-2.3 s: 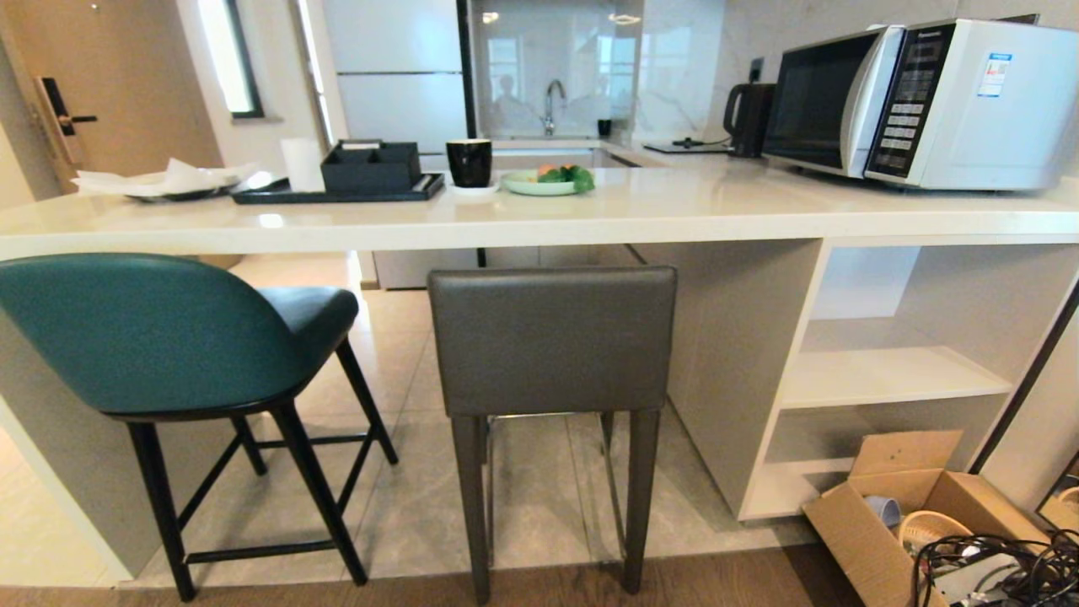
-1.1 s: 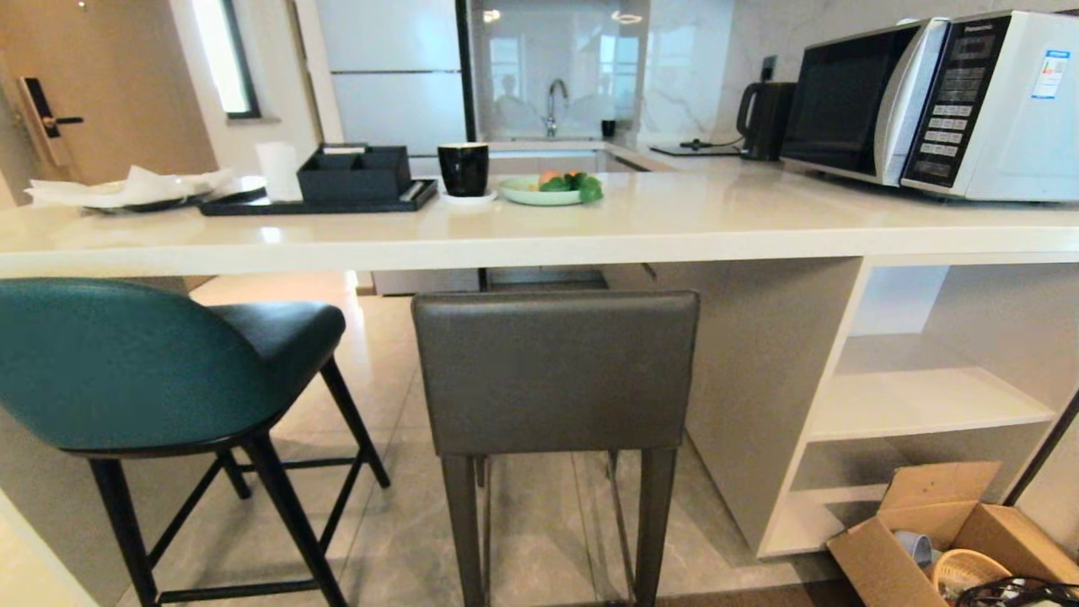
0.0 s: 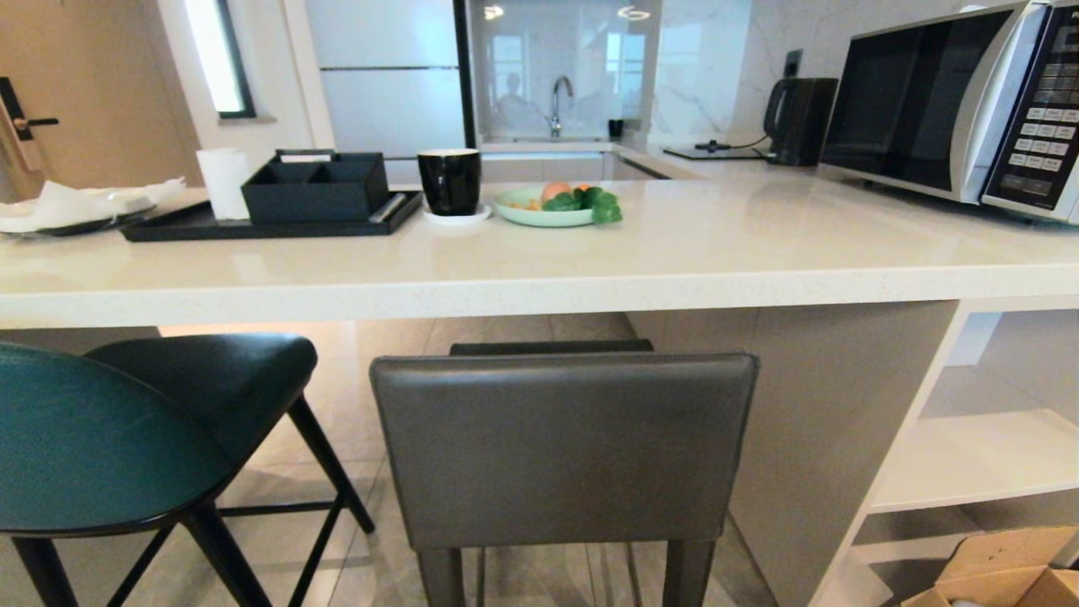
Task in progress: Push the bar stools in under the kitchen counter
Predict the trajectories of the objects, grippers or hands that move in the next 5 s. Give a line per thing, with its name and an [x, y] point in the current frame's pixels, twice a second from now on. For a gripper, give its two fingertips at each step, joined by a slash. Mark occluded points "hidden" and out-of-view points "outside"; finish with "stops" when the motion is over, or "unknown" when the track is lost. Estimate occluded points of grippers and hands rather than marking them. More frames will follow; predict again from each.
robot's left gripper: outside outside outside outside [123, 456]/[207, 482] [313, 422]/[352, 476] [360, 417]/[383, 473] [380, 404]/[404, 451] [404, 394]/[428, 436] [415, 396]/[439, 437] [424, 397]/[449, 440]
robot's right gripper: outside outside outside outside [982, 527]/[1057, 477] [784, 457]/[825, 409] [750, 454]/[771, 400] [722, 421]/[744, 375] [684, 406]/[704, 362] [668, 427]/[685, 377] [652, 436]/[667, 381]

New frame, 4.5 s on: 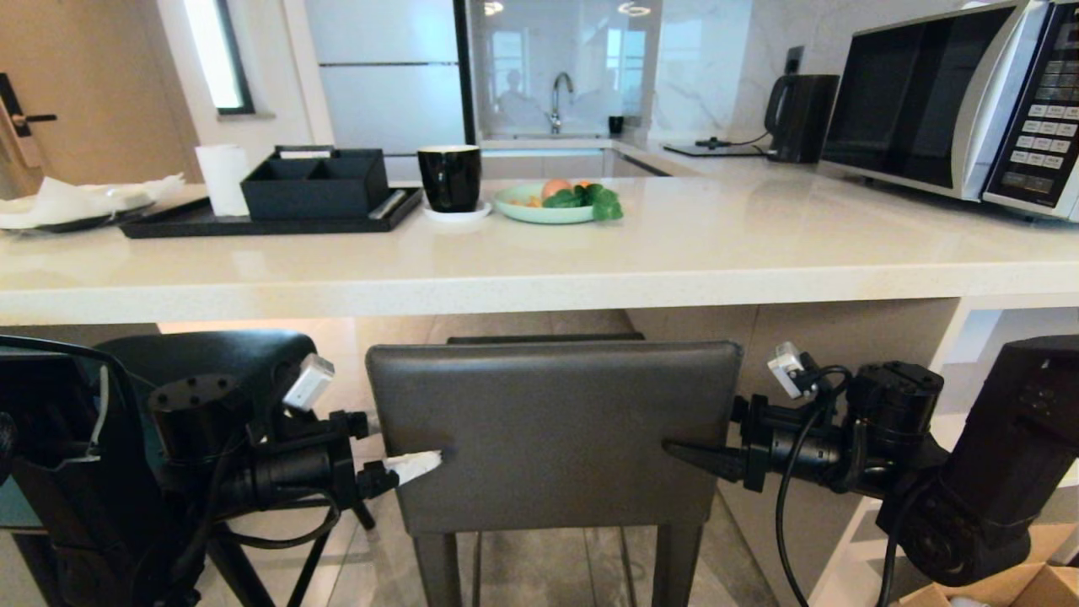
grey leather bar stool: [553, 460] [558, 461] [561, 464] [558, 471] [557, 477] [559, 483] stops
teal bar stool with black legs: [137, 460] [141, 448] [152, 429] [178, 393] [209, 362] [236, 337] stops
robot's left gripper: [415, 396]/[439, 437] [425, 397]/[450, 439] [445, 395]/[478, 440] [440, 396]/[473, 444] [434, 402]/[467, 456] [434, 408]/[468, 466] [419, 413]/[456, 470] [369, 450]/[406, 508] [253, 392]/[315, 430] [71, 353]/[193, 334] outside/[50, 354]
robot's right gripper: [667, 429]/[683, 378] [651, 436]/[666, 382] [647, 427]/[663, 374] [647, 430]/[662, 375] [654, 446]/[669, 384] [667, 457]/[681, 390] [675, 454]/[690, 389] [738, 465]/[753, 407] [836, 416]/[881, 385] [961, 300]/[1073, 314] outside

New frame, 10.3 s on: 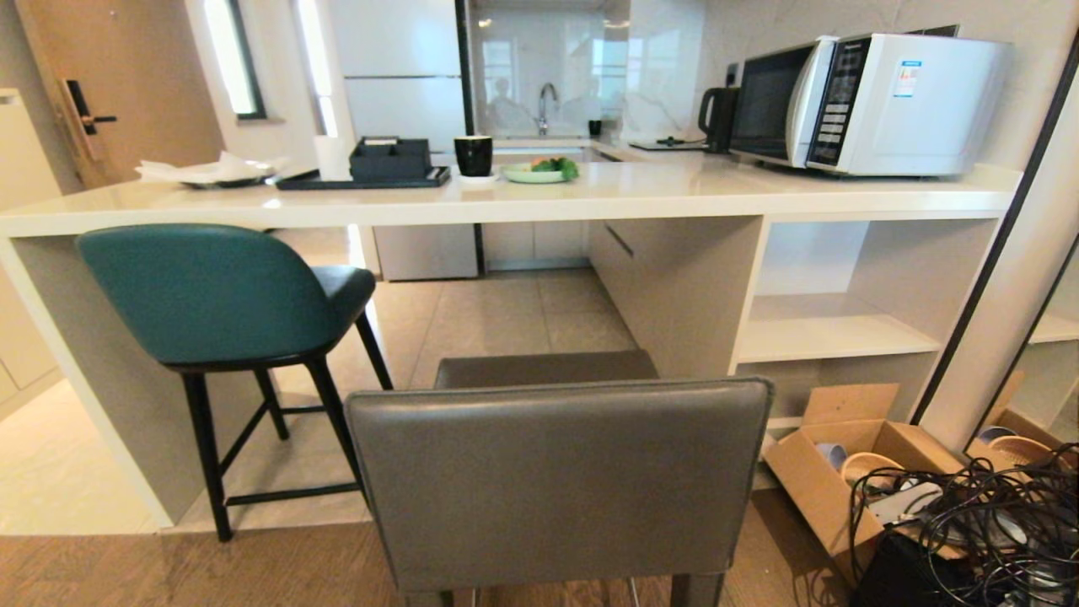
grey leather bar stool: [560, 489] [560, 489] [560, 489] [558, 481] [556, 474] [613, 471] [670, 469] [744, 466] [812, 465] [863, 465] [889, 465]
teal bar stool with black legs: [239, 337] [239, 337] [239, 337] [243, 335] [246, 332] [271, 332] [295, 332] [336, 332] [380, 332] [424, 332] [465, 332]

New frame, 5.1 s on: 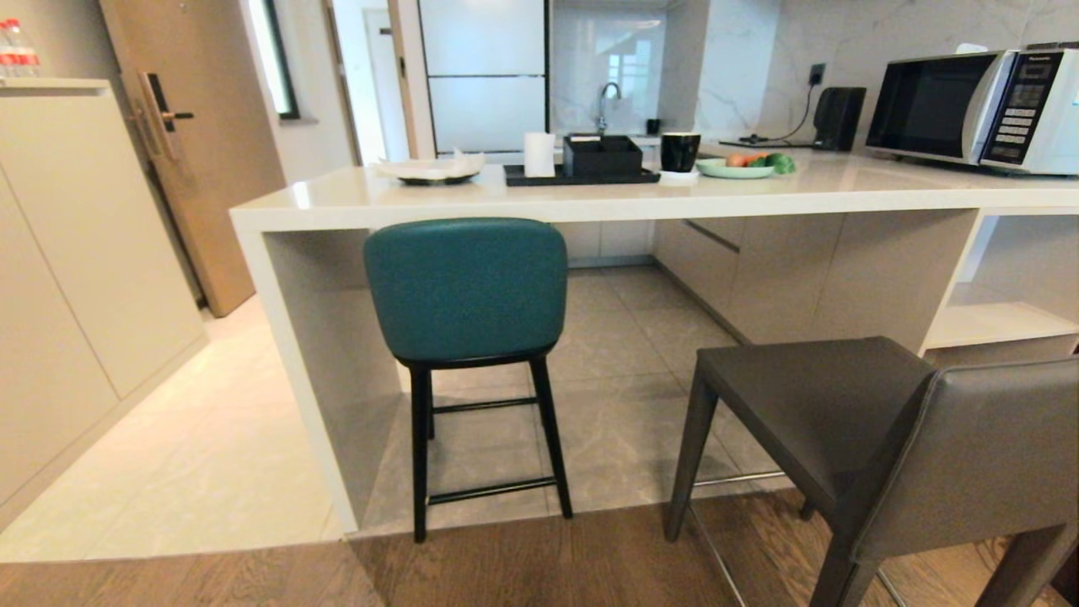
grey leather bar stool: [892, 465] [892, 466] [899, 484] [906, 495] [921, 494] [939, 505] [960, 521] [985, 547] [1000, 570] stops
teal bar stool with black legs: [470, 332] [470, 333] [467, 348] [470, 357] [510, 356] [519, 370] [514, 390] [511, 421] [509, 450] stops

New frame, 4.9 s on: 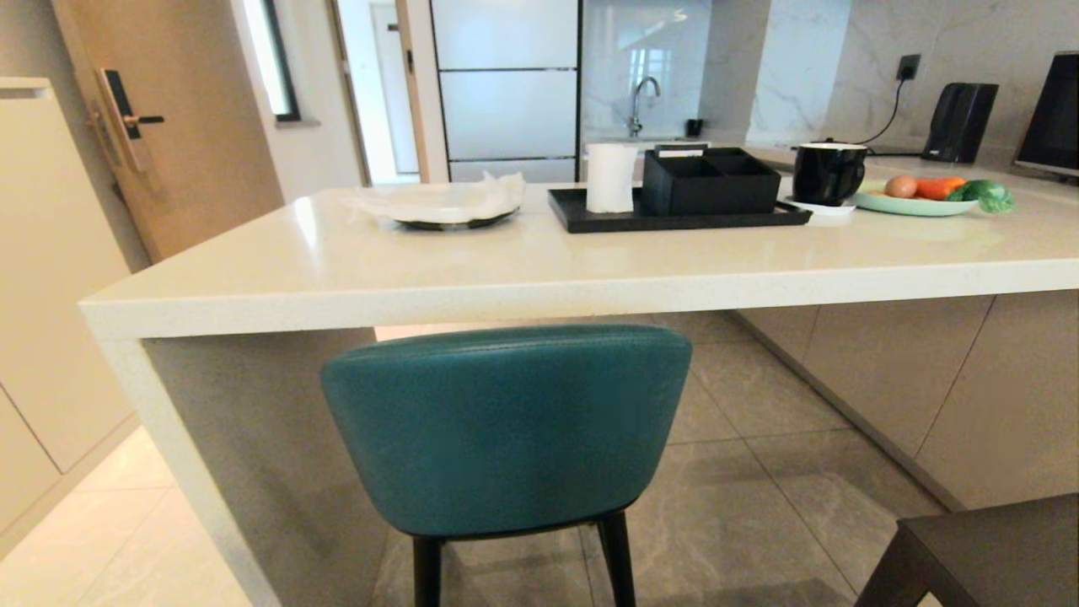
grey leather bar stool: [1000, 570] [1000, 570] [1000, 570] [1000, 570] [1000, 570] [1000, 570] [1000, 570] [1000, 570] [1000, 570] [1000, 570] [981, 540]
robot's left gripper: outside [96, 440]/[100, 440] [252, 407]/[255, 407] [304, 418]/[307, 418] [315, 408]/[317, 408] [323, 387]/[325, 387] [330, 378]/[333, 378] [351, 389]/[353, 389] [384, 392]/[386, 393] stops
robot's right gripper: outside [1048, 430]/[1051, 430] [859, 394]/[861, 393] [772, 392]/[774, 392] [732, 368]/[733, 368] [686, 350]/[687, 350] [671, 342]/[672, 342] [655, 339]/[656, 338] [643, 356]/[644, 355] stops

